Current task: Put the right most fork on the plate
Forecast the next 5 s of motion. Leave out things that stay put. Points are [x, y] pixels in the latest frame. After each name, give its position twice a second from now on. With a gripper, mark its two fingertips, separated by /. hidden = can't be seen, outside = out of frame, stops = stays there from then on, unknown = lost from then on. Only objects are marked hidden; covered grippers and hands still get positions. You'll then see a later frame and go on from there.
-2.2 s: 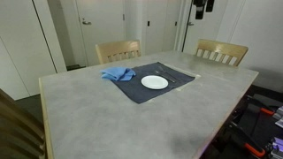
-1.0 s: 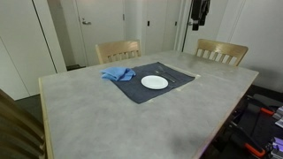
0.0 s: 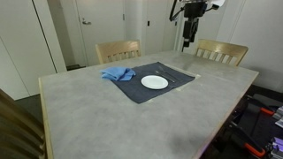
gripper: [191, 42]/[186, 46] [186, 51]/[181, 54] [185, 54]/[181, 57] [181, 59]/[177, 62] [174, 61]/[167, 63] [173, 65]/[165, 67] [173, 69]/[164, 70] [173, 69]/[164, 71] [173, 69]/[164, 72] [175, 71]/[166, 74] [175, 71]/[166, 74]

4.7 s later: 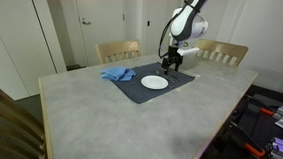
silver fork: [169, 74] [169, 74] [169, 74] [169, 74] [170, 74] [170, 74] [169, 73] [168, 75] [170, 80] [169, 84] [165, 85]
gripper: [175, 71]/[166, 74] [174, 71]/[165, 74] [173, 72]/[166, 75] [172, 73]/[167, 75] [170, 74]/[169, 74] [170, 73]/[169, 73] [167, 73]/[166, 74] [166, 71]/[165, 72] [167, 79]/[166, 79] [165, 83]/[165, 83] [162, 83]/[161, 84]

